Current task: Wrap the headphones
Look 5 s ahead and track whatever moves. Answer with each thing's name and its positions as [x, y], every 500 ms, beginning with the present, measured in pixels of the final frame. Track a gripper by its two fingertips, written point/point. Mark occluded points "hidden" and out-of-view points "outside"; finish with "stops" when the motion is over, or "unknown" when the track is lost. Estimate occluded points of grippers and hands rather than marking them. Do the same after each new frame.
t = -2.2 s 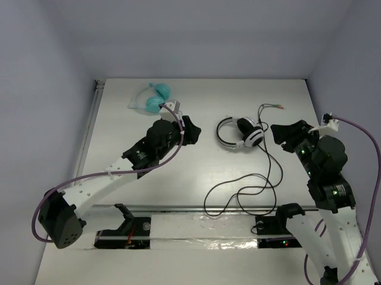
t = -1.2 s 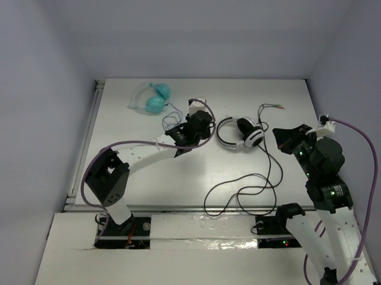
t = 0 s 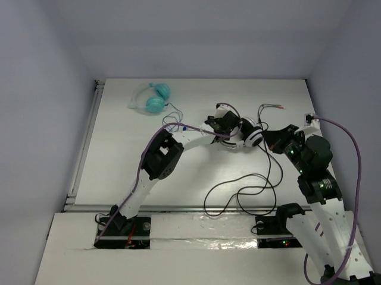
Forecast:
black and white wired headphones: [242, 133] [235, 133] [221, 115] [214, 91] [216, 98] [212, 90] [215, 88] [216, 86] [211, 87] [209, 103] [210, 137]
robot's left gripper: [211, 135]/[222, 136] [217, 133]/[219, 133] [187, 94]/[190, 94] [185, 85]/[188, 85] [190, 83]/[192, 84] [185, 75]/[187, 75] [188, 70]/[191, 70] [196, 85]/[198, 84] [191, 90]/[192, 89] [177, 96]/[179, 96] [186, 120]/[188, 121]
robot's right gripper: [262, 131]/[262, 131] [261, 130]/[261, 130] [249, 126]/[256, 127] [236, 121]/[248, 120] [223, 131]/[233, 129] [233, 133]/[233, 133] [229, 137]/[238, 138] [222, 127]/[222, 127] [198, 141]/[198, 141] [202, 168]/[202, 168] [214, 158]/[214, 158]

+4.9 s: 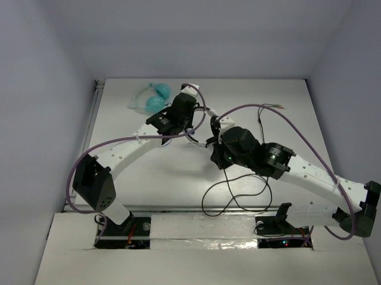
black and white wired headphones: [211, 130] [209, 151] [210, 157] [208, 152] [210, 123] [214, 92] [211, 76] [200, 83] [198, 124] [201, 150] [205, 150]
robot's left gripper: [186, 117]/[188, 118] [190, 134]/[192, 136] [195, 133]/[197, 135] [194, 128]/[196, 130] [191, 96]/[193, 97] [189, 77]/[191, 77] [180, 66]/[182, 65] [163, 78]/[166, 78] [177, 117]/[180, 118] [180, 134]/[182, 135] [187, 128]/[189, 129]
robot's right gripper: [211, 157]/[211, 157] [226, 148]/[226, 148] [239, 136]/[241, 136] [228, 136]/[231, 135] [212, 143]/[217, 141] [201, 152]/[206, 150] [190, 171]/[190, 170] [190, 179]/[190, 179] [213, 144]/[213, 144] [221, 133]/[221, 133] [231, 129]/[231, 129]

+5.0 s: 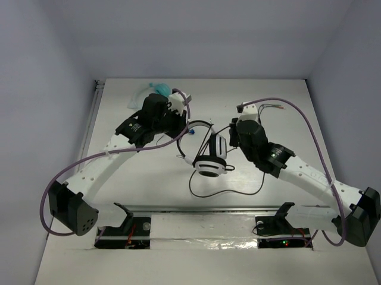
black and white wired headphones: [205, 151] [210, 135] [216, 115] [219, 100] [219, 91] [214, 85] [194, 66] [186, 99] [192, 143] [199, 150] [197, 143]
robot's left gripper: [187, 129]/[189, 131] [193, 110]/[195, 111] [196, 87]/[198, 88] [195, 78]/[198, 79] [194, 73]/[196, 73] [188, 69]/[190, 69] [158, 64]/[160, 63] [153, 97]/[155, 97] [168, 129]/[170, 130] [177, 131]/[179, 132] [171, 118]/[173, 118]
robot's right gripper: [231, 129]/[232, 129] [213, 143]/[217, 141] [208, 144]/[208, 144] [218, 148]/[224, 147] [201, 155]/[208, 155] [190, 162]/[190, 162] [178, 189]/[178, 189] [189, 177]/[189, 177] [213, 130]/[213, 130] [223, 121]/[223, 121] [226, 128]/[226, 128]

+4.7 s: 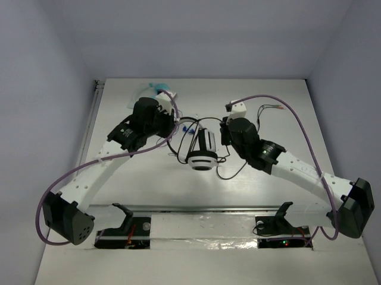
black and white wired headphones: [197, 146] [198, 140] [198, 121] [199, 93] [193, 80] [191, 102] [194, 140] [199, 137] [212, 131] [214, 156] [207, 160]
robot's left gripper: [174, 126]/[176, 127] [177, 119]/[179, 120] [183, 106]/[184, 106] [181, 76]/[182, 76] [162, 68]/[164, 67] [164, 97]/[166, 97] [165, 130]/[167, 131] [169, 127]/[171, 128] [194, 118]/[197, 118] [194, 145]/[196, 146] [183, 141]/[185, 142]
robot's right gripper: [222, 128]/[222, 128] [219, 130]/[219, 130] [197, 142]/[198, 141] [189, 158]/[191, 157] [177, 186]/[177, 186] [170, 194]/[170, 194] [209, 151]/[209, 151] [210, 150]/[210, 150] [193, 165]/[193, 165] [206, 144]/[206, 144] [222, 142]/[222, 142]

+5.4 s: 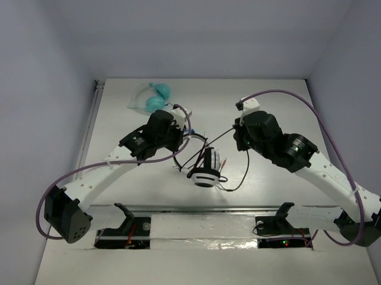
black and white wired headphones: [201, 163] [198, 152] [203, 122] [207, 97] [204, 88] [197, 85] [196, 113] [206, 149] [210, 165] [213, 176] [208, 167]
robot's left gripper: [181, 140]/[183, 141] [181, 129]/[183, 130] [181, 95]/[183, 95] [186, 79]/[188, 79] [182, 69]/[184, 69] [163, 88]/[165, 87] [168, 103]/[170, 102] [172, 141]/[174, 140] [183, 153]/[185, 154] [195, 155]/[197, 156] [193, 144]/[195, 145]
robot's right gripper: [235, 134]/[235, 134] [220, 137]/[220, 137] [201, 141]/[201, 141] [189, 150]/[192, 148] [189, 158]/[193, 157] [178, 181]/[178, 181] [163, 203]/[163, 203] [195, 166]/[195, 166] [210, 145]/[210, 145] [220, 140]/[220, 140] [220, 139]/[220, 139]

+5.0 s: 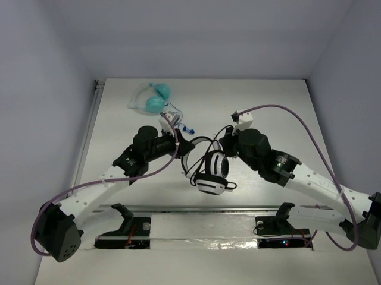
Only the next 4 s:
black and white wired headphones: [208, 167] [211, 155] [213, 137] [216, 122] [220, 130] [225, 140] stops
robot's left gripper: [193, 144]/[195, 145] [199, 128]/[200, 129] [198, 112]/[200, 113] [192, 109]/[194, 109] [198, 124]/[200, 123] [199, 141]/[201, 141] [201, 137]/[206, 136] [186, 111]/[207, 107] [168, 112]/[190, 111]
robot's right gripper: [220, 139]/[220, 139] [211, 152]/[215, 149] [211, 150]/[211, 150] [204, 157]/[204, 157] [206, 158]/[206, 158] [209, 151]/[215, 156] [234, 134]/[234, 134] [286, 124]/[294, 132] [291, 132]/[302, 139]

